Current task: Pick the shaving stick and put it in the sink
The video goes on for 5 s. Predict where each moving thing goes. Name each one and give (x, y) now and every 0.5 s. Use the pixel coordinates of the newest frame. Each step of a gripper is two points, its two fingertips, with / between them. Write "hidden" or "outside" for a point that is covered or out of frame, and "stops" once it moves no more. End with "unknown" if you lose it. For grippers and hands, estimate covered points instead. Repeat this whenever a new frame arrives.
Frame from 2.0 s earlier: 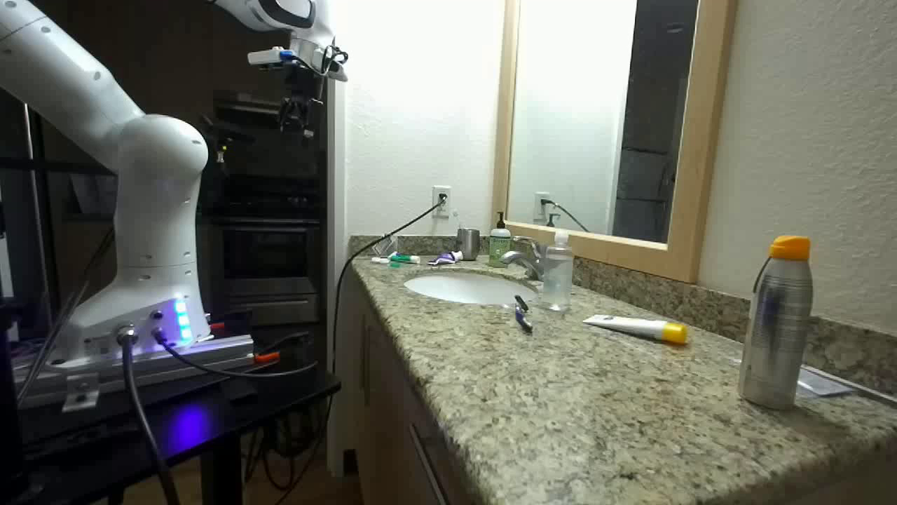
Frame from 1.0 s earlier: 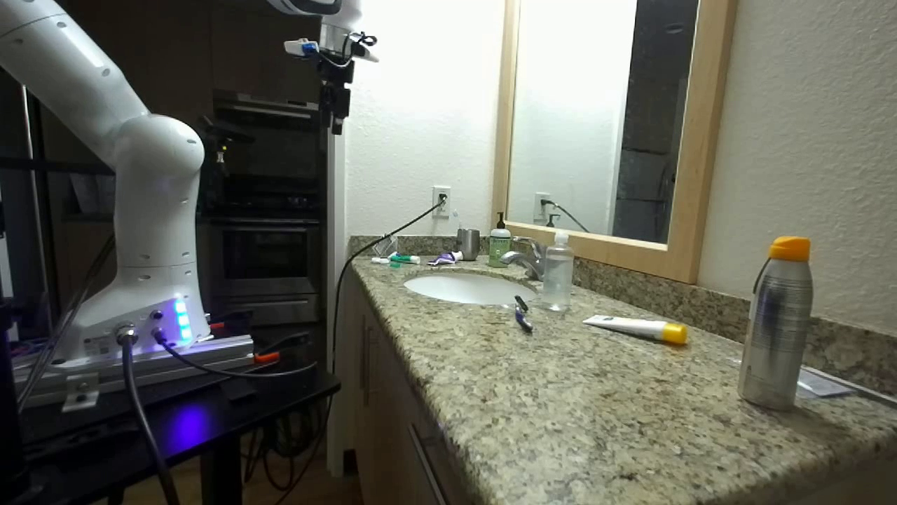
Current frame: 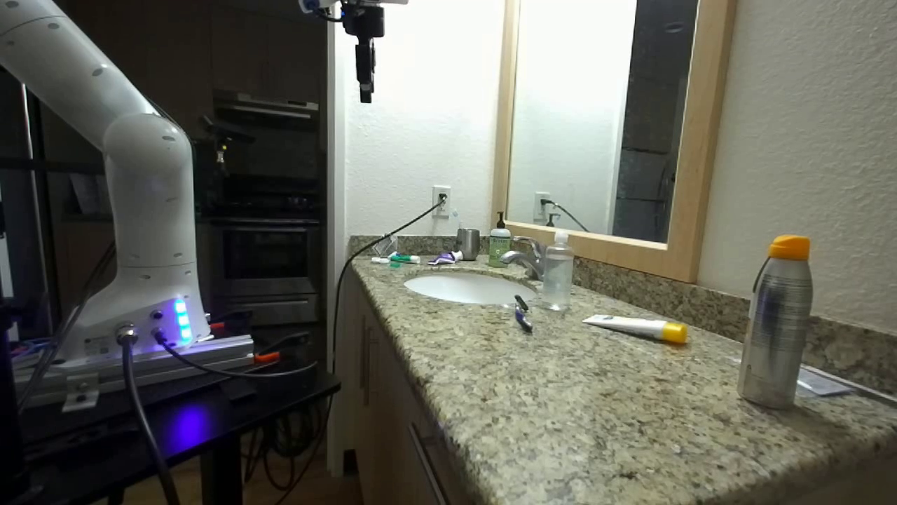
gripper: (368, 102)/(370, 93) (443, 127)/(451, 115) (466, 152)/(484, 142) (472, 173)/(498, 167) (502, 233)/(537, 225) (521, 275)/(558, 268) (515, 287)/(552, 283) (501, 312)/(536, 309) (512, 318)/(547, 314) (520, 326)/(554, 321) (521, 329)/(553, 325)

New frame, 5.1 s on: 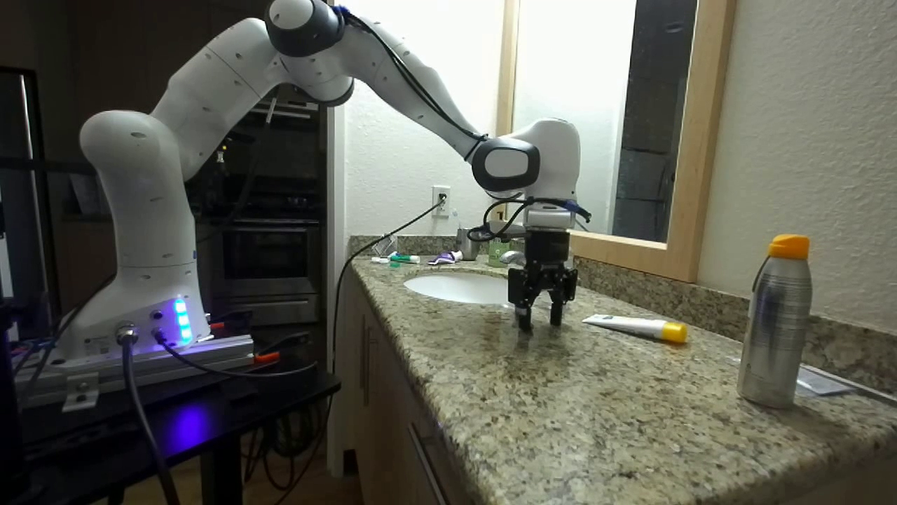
blue and black razor: (523, 314) (527, 312) (528, 307) (502, 281) (471, 260) (414, 256) (386, 235) (412, 244) (439, 253) hidden hidden
gripper: (525, 330)/(554, 326) (540, 330)/(550, 328) (538, 322)/(542, 322) (544, 271)/(546, 270) (499, 270)/(500, 270) (431, 266)/(432, 265) (406, 246)/(407, 244) (415, 238)/(416, 236) (450, 247)/(451, 245) (471, 306)/(473, 304) (436, 317)/(438, 316)

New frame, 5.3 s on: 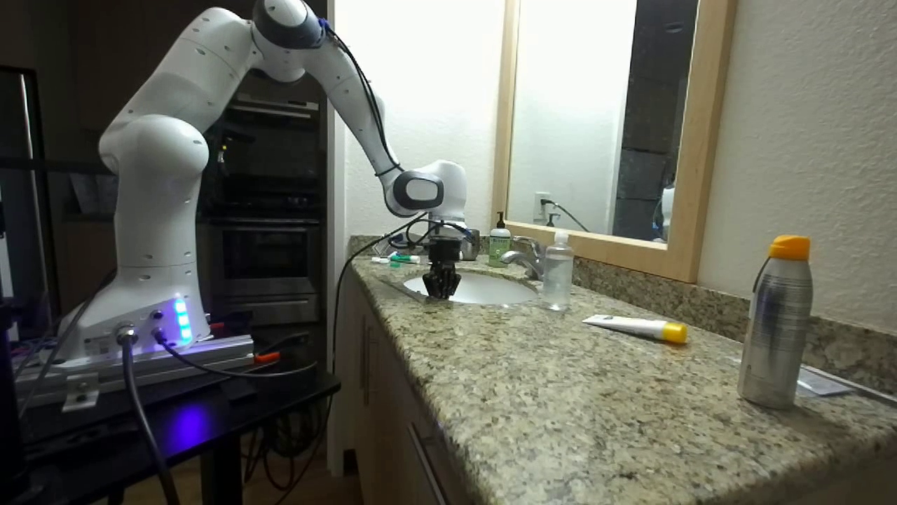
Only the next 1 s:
gripper: (439, 314)/(441, 314) (442, 314)/(453, 311) (445, 280)/(460, 275)

